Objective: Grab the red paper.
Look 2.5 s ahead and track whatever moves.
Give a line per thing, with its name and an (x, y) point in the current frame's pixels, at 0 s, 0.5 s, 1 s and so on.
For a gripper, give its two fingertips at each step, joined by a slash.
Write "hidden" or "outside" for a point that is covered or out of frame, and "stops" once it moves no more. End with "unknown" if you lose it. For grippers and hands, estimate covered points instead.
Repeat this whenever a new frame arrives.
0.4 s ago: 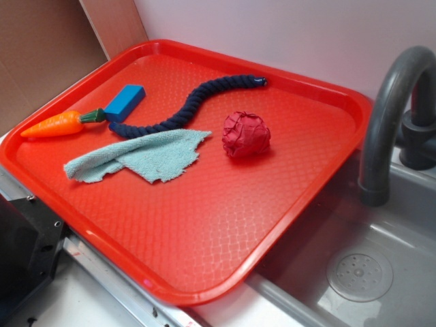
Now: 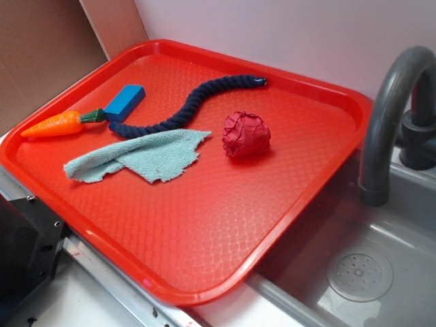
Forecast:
robot's right gripper: outside (73, 26)/(114, 30) (197, 76)/(241, 83) (228, 103)/(271, 114) (217, 125)/(257, 143) (231, 139)/(267, 157)

